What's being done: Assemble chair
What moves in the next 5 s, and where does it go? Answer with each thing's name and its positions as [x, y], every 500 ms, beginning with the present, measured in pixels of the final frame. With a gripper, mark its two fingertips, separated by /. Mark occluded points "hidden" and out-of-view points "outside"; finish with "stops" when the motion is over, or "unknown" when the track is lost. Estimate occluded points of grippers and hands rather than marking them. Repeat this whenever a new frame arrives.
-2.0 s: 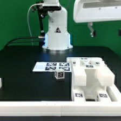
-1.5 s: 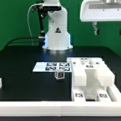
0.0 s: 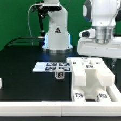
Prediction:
white cube nut with tags: hidden hidden [95, 57] [78, 50] [67, 53] [54, 56] [41, 61] [27, 68] [21, 74] stops
gripper: [94, 66]/[110, 68] [99, 69]/[110, 70] [96, 56]/[103, 56] [79, 50]/[86, 49] [62, 54]/[70, 53] [55, 56]/[61, 54] [39, 63]/[43, 60] [30, 68]/[31, 65] [23, 75]/[24, 72] [19, 73]/[26, 67] [17, 70]/[32, 64]

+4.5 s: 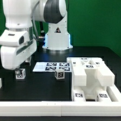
white cube nut with tags: [21, 74] [21, 74] [21, 74] [20, 74] [19, 74] [19, 74] [19, 74] [19, 74] [19, 74] [23, 70] [29, 60]
gripper: [19, 73]/[26, 67] [17, 70]/[32, 64] [16, 69]/[34, 67] [15, 70]/[32, 71] [14, 70]/[30, 71] [13, 71]/[29, 70] [8, 73]/[24, 72] [9, 74]/[25, 74] [11, 74]/[27, 74] [15, 75]/[22, 75] [29, 55]/[37, 54]

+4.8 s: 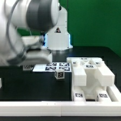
white cube nut with tags: [28, 65] [31, 53] [54, 47] [67, 46] [90, 47] [100, 45] [103, 49] [103, 53] [102, 57] [103, 58] [104, 59]
gripper: [25, 65]/[32, 64] [26, 53]/[35, 53] [51, 46]/[60, 45] [61, 41]/[70, 40] [90, 45]/[100, 44] [94, 43]/[104, 41] [94, 46]/[105, 45] [99, 51]/[109, 50] [98, 54]/[108, 53] [98, 56]/[108, 55] [99, 56]/[109, 56]

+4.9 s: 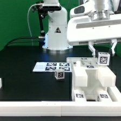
gripper: [99, 56]/[109, 56] [99, 56]/[109, 56] [99, 56]/[109, 56] [92, 58]/[115, 56] [90, 49]/[113, 46] [92, 45]/[116, 42] [88, 48]/[113, 50] [92, 53]/[116, 55] [89, 57]/[113, 59] [97, 58]/[107, 59] [98, 57]/[107, 59]

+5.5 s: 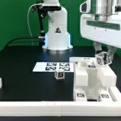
white cube nut with tags: [103, 59] [104, 59] [105, 59] [105, 59] [106, 59] [106, 59] [106, 59] [107, 59] stops
white chair assembly: [92, 80] [93, 79] [93, 79] [93, 79] [94, 79] [94, 79] [94, 79] [95, 79] stops
gripper: [100, 57]/[107, 59] [103, 57]/[107, 60] [103, 57]/[107, 59] [100, 56]/[111, 61] [101, 56]/[119, 60] [95, 58]/[118, 59] [95, 59]/[118, 58] [101, 59]/[111, 59] [106, 58]/[116, 59] [104, 58]/[110, 60] [107, 58]/[109, 60]

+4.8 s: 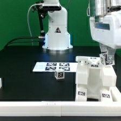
white cube nut with tags: [107, 59] [107, 59] [102, 60] [100, 60] [100, 60] [100, 60] [100, 60] [100, 60] [101, 60] stops
white chair assembly: [95, 79] [95, 79] [90, 80] [88, 80] [88, 80] [88, 80] [88, 80] [89, 80] stops
gripper: [105, 58]/[109, 60] [107, 58]/[109, 60] [102, 58]/[105, 61] [99, 58]/[102, 61] [98, 58]/[104, 62] [96, 56]/[108, 60] [92, 56]/[112, 57] [90, 60]/[113, 60] [97, 60]/[107, 60] [98, 60]/[106, 61] [101, 60]/[106, 62]

